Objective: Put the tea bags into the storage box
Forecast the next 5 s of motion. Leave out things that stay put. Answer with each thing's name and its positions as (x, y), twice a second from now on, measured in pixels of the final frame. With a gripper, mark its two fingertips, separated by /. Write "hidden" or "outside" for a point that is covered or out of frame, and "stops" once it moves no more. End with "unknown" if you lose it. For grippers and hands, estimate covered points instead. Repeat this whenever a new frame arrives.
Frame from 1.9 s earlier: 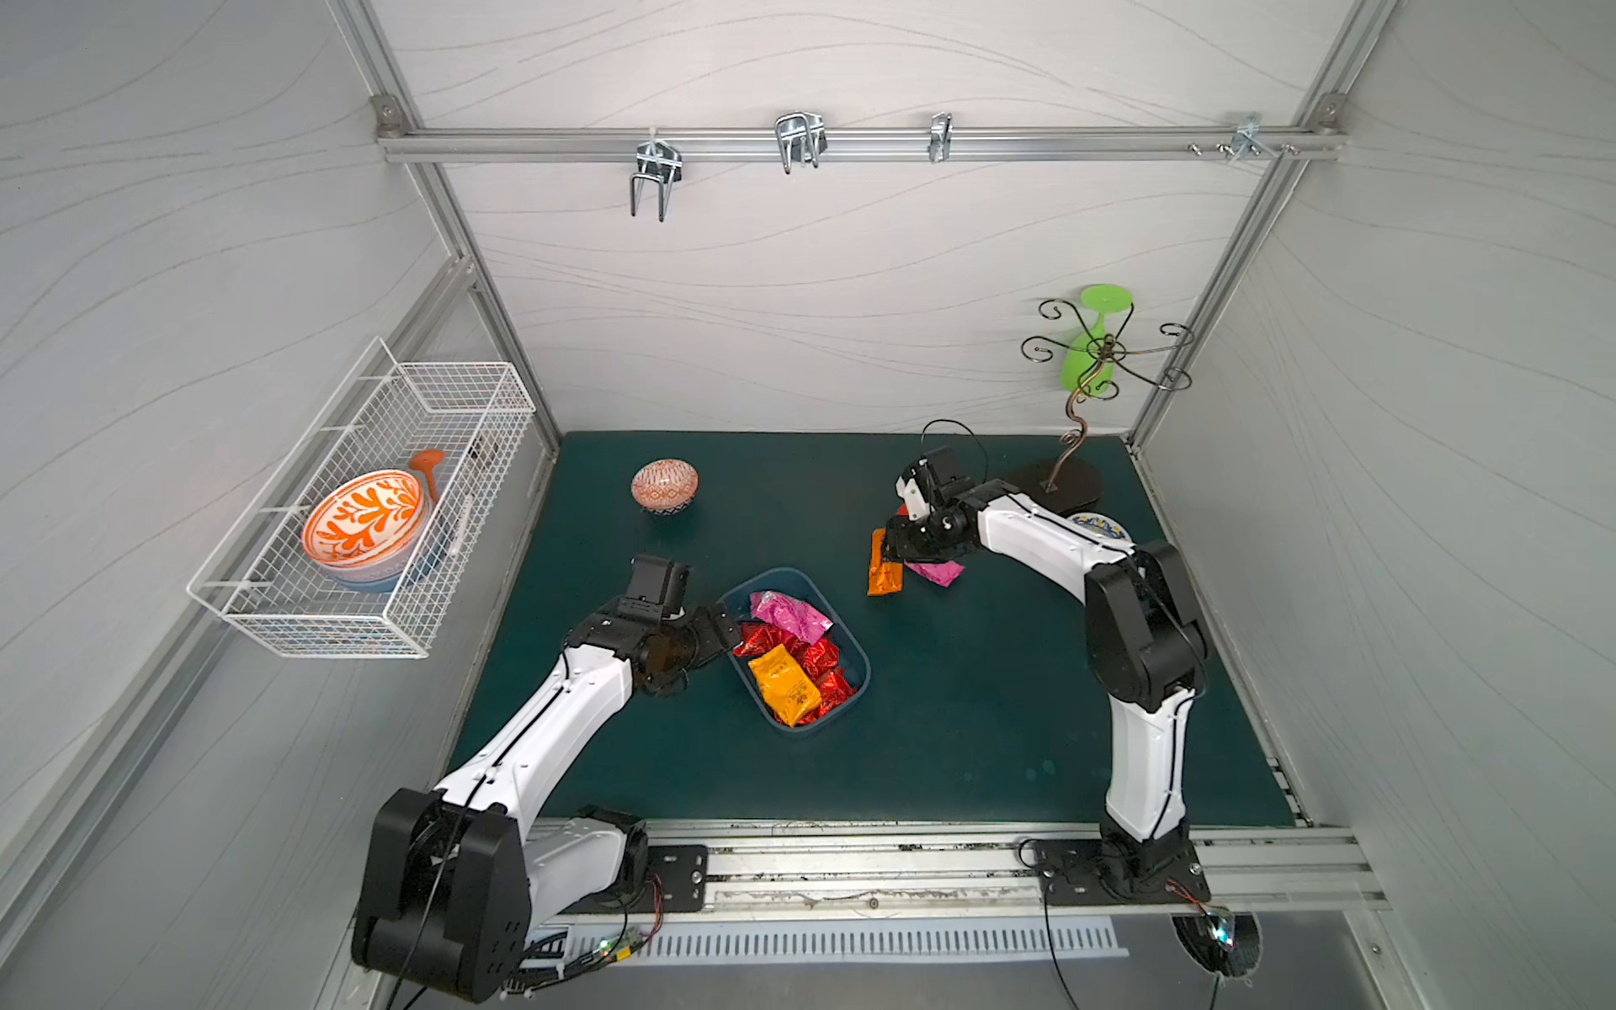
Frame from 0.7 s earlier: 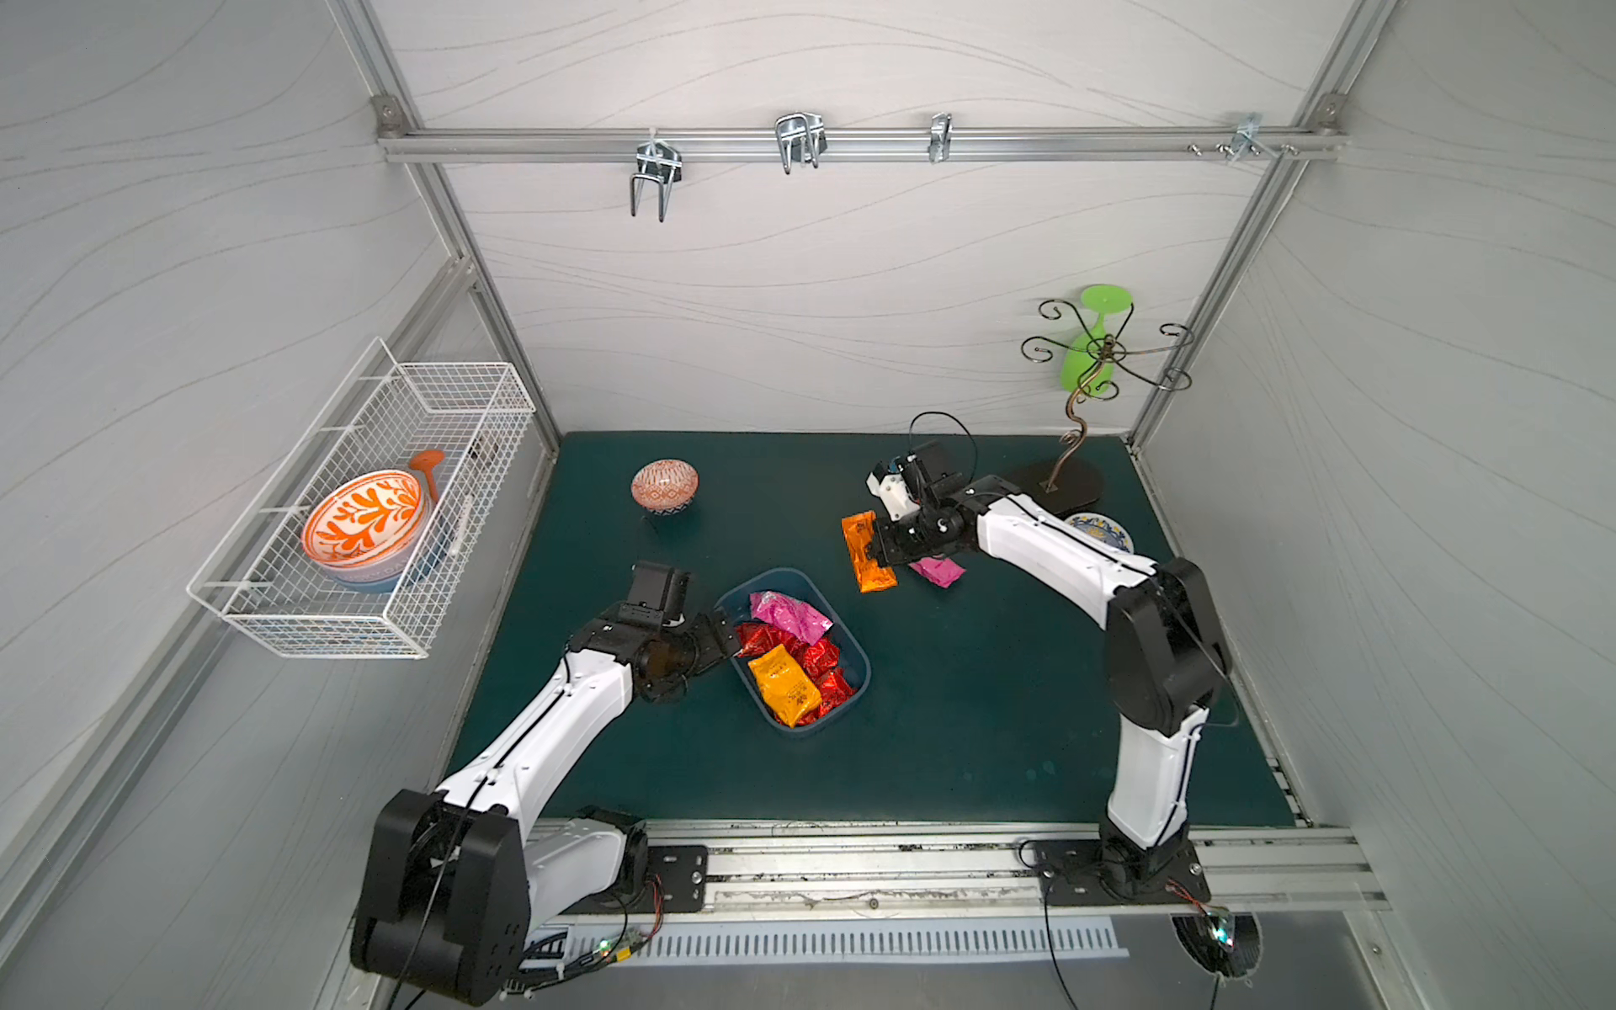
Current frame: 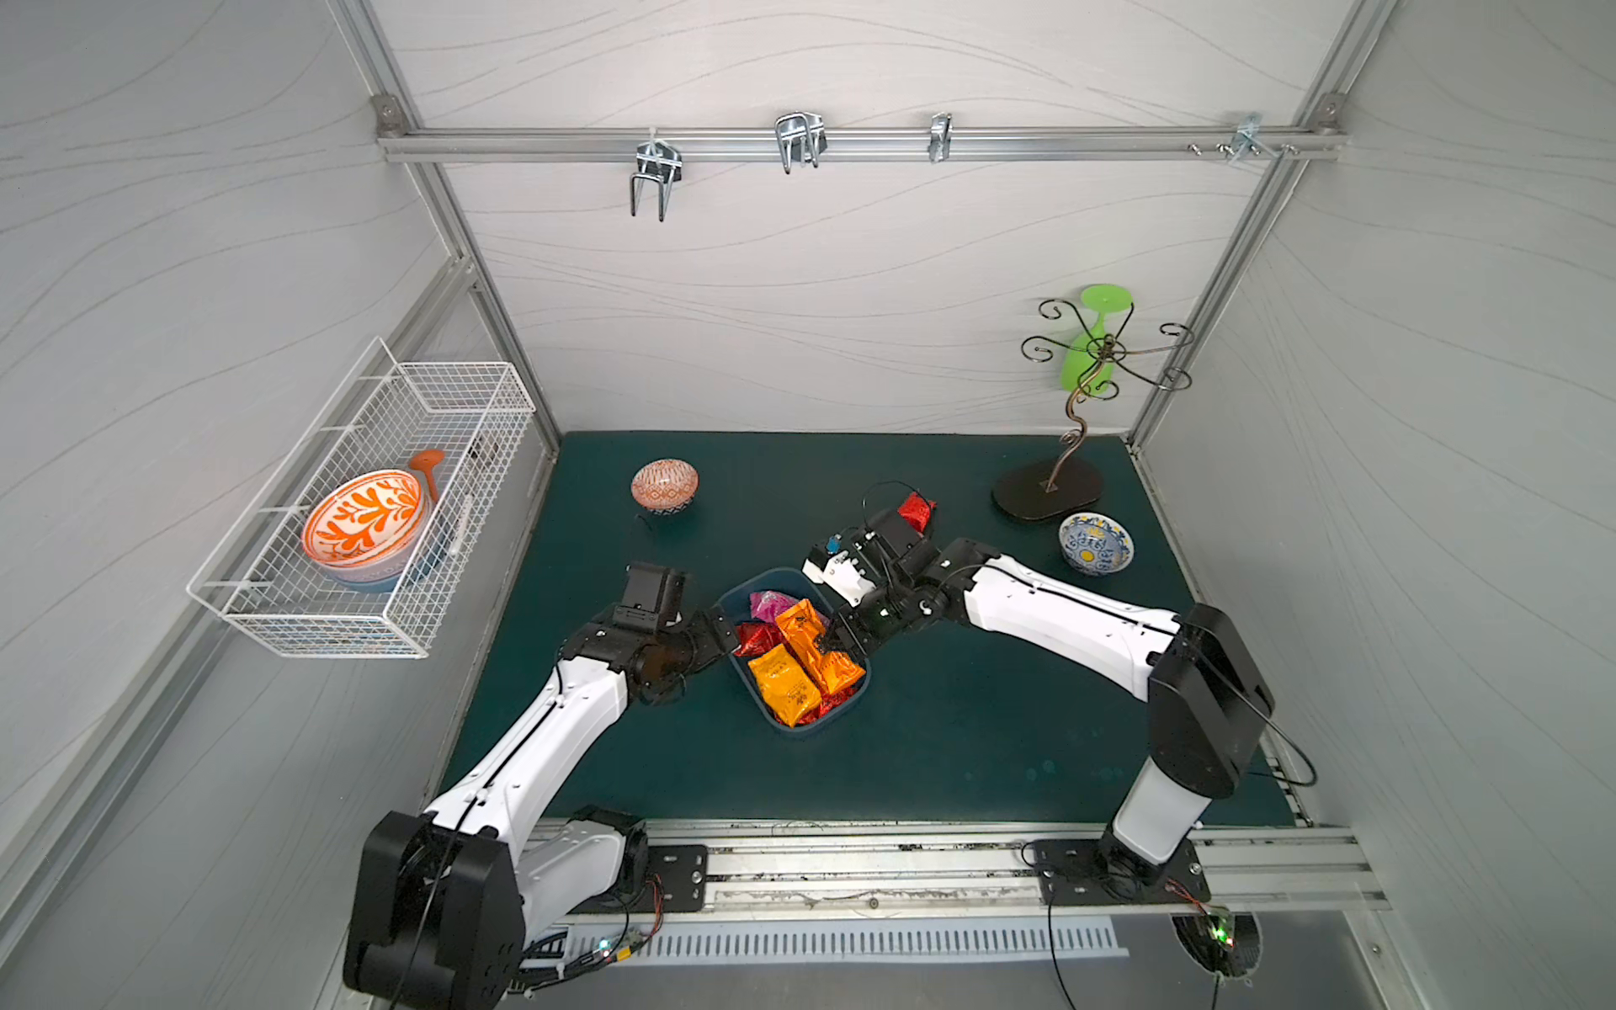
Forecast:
red tea bag: (914, 513) (914, 513) hidden (914, 513) (914, 513) (911, 511) (912, 510) (871, 516) (783, 596) (758, 642) (758, 650)
right gripper: (826, 646)/(821, 636) (831, 652)/(822, 639) (841, 624)/(828, 603) (914, 538)/(906, 520) (931, 517)/(920, 497) (930, 512)/(921, 495) (928, 511)/(924, 501) (883, 516)/(881, 509) (803, 590)/(798, 583) (772, 637)/(767, 626) (768, 645)/(755, 628)

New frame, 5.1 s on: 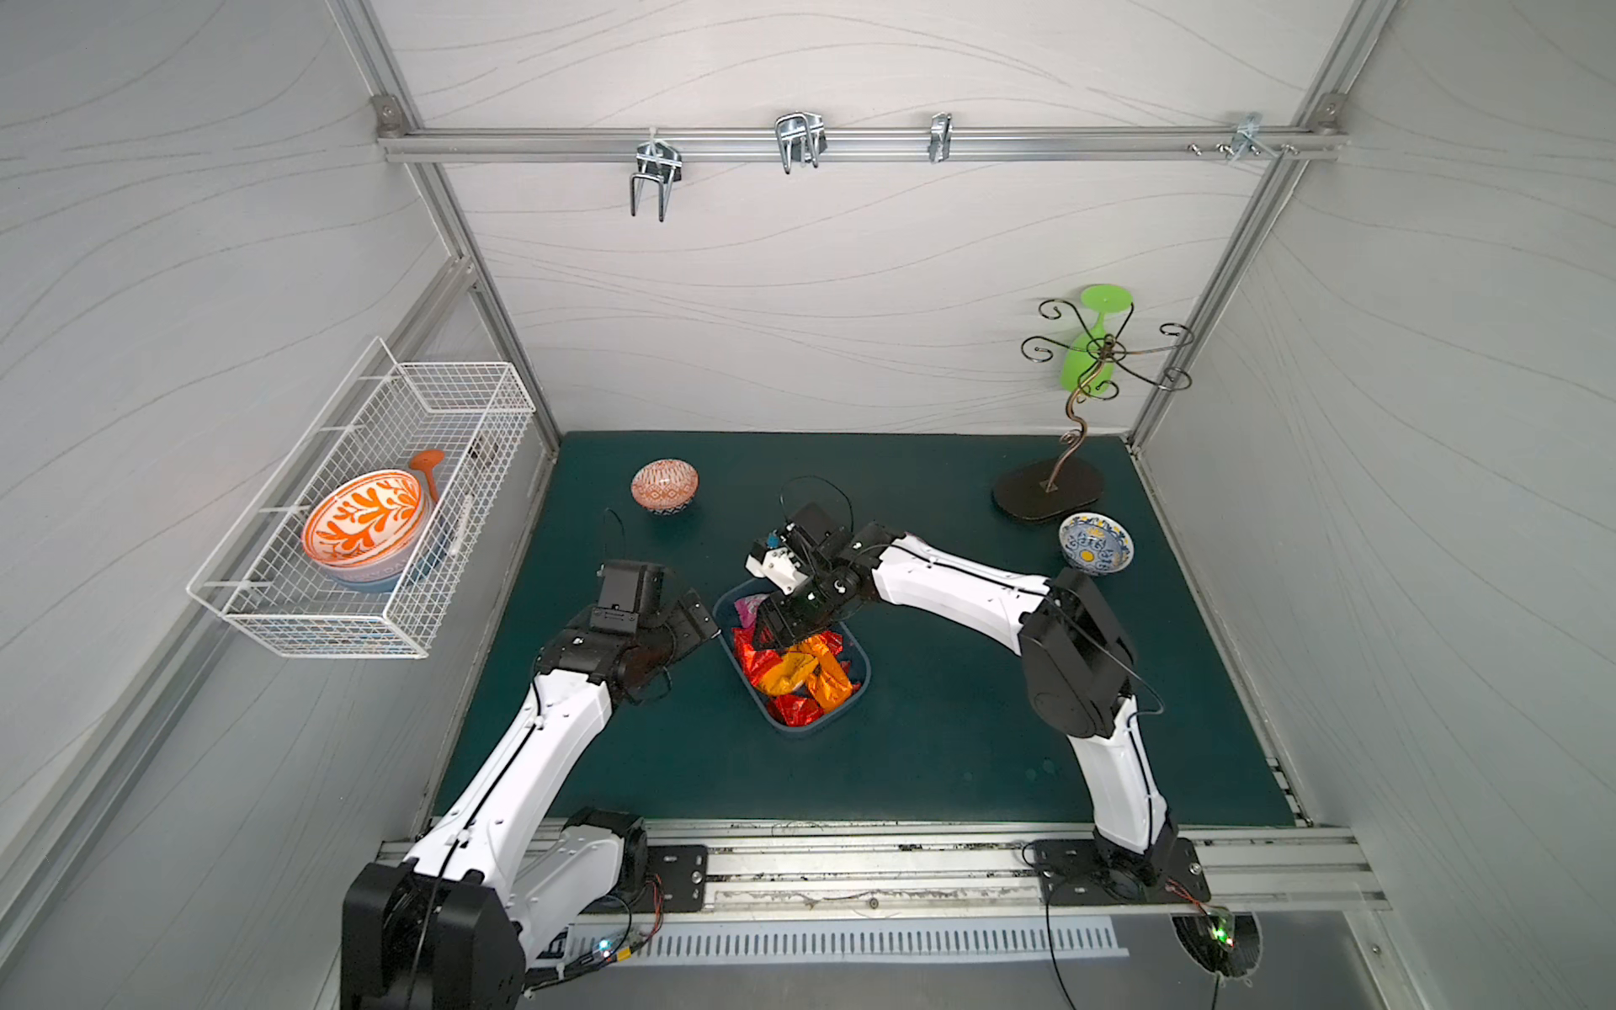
pink tea bag: hidden (924, 561) (924, 561) (923, 560) (919, 558) (908, 554) (853, 572) (800, 622) (800, 637) stops
left gripper: (715, 631)/(699, 601) (725, 634)/(710, 611) (737, 626)/(722, 603) (739, 626)/(724, 603) (735, 626)/(719, 603) (732, 626)/(717, 601) (729, 627)/(714, 601) (723, 629)/(708, 601) (720, 629)/(705, 601) (712, 614)/(703, 583) (720, 598)/(719, 571)
right gripper: (768, 646)/(752, 629) (861, 555)/(851, 538) (980, 583)/(967, 568) (964, 587)/(954, 572) (949, 578)/(942, 566) (941, 569)/(939, 562) (891, 582)/(888, 575) (839, 626)/(836, 617) (836, 644)/(831, 632) (931, 601)/(924, 577) (1016, 606)/(1010, 579)

